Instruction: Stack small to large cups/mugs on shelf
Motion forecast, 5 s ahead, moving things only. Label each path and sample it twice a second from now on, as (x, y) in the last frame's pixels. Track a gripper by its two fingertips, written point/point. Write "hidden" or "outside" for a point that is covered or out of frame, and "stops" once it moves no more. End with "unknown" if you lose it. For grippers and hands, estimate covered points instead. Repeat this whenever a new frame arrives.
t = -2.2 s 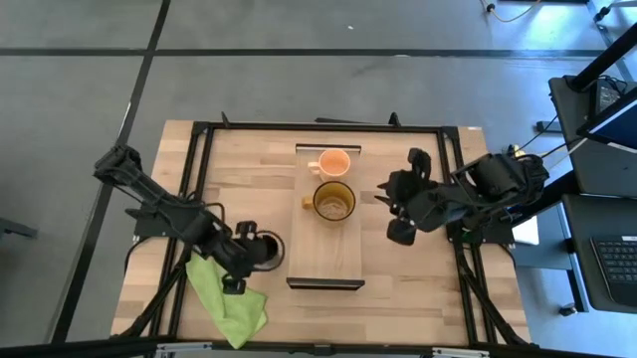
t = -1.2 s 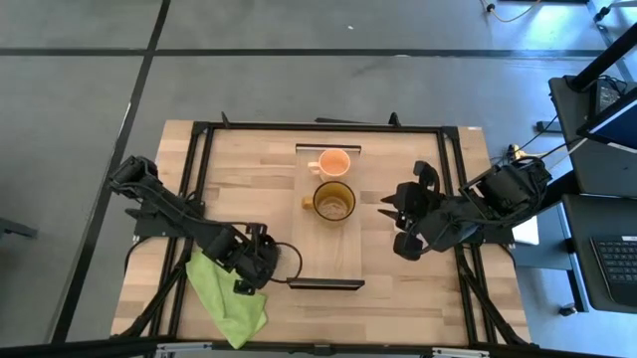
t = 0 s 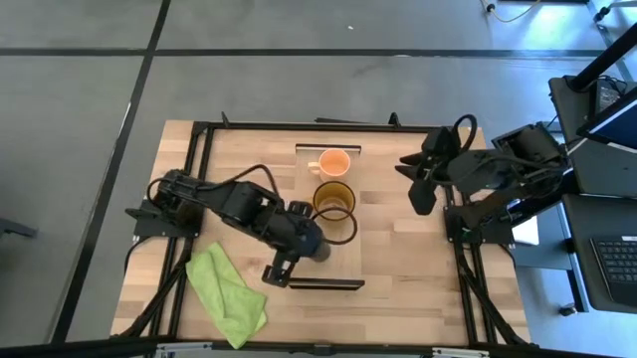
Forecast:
black cup: (317, 248) (320, 249) (323, 251) (324, 252) (323, 248) (325, 241) stops
robot's left gripper: (306, 255)/(306, 255) (312, 266)/(312, 266) (316, 261)/(316, 262) (318, 258)/(317, 260) (320, 250)/(317, 256) (323, 253)/(320, 259) (329, 256)/(326, 262) (331, 246)/(329, 252) (301, 234)/(300, 241) (248, 185)/(248, 193) (248, 206)/(247, 212)
robot's right gripper: (396, 168)/(400, 161) (385, 178)/(389, 172) (385, 177)/(389, 170) (386, 177)/(389, 170) (386, 177)/(389, 170) (386, 176)/(389, 169) (385, 175)/(389, 168) (386, 175)/(389, 168) (386, 176)/(389, 169) (427, 182)/(429, 173) (429, 209)/(432, 202)

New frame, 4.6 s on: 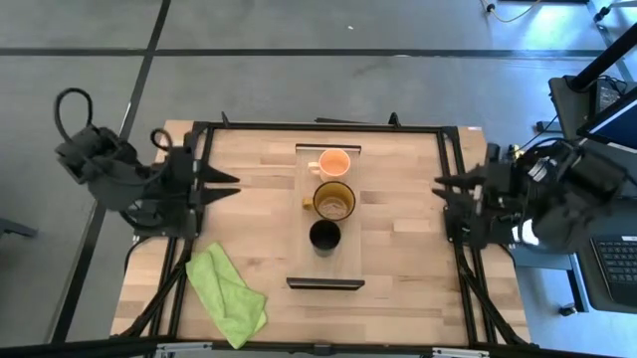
robot's left gripper: (241, 182)/(241, 190) (238, 204)/(236, 210) (224, 178)/(221, 180) (209, 194)/(204, 199) (195, 191)/(192, 198) (234, 181)/(234, 186) (252, 201)/(251, 205) (253, 198)/(253, 202) stops
robot's right gripper: (432, 190)/(434, 181) (431, 212)/(432, 206) (438, 209)/(438, 205) (440, 226)/(439, 219) (483, 233)/(477, 223) (461, 219)/(457, 211) (444, 233)/(440, 226) (417, 218)/(416, 211) (403, 226)/(402, 220) stops

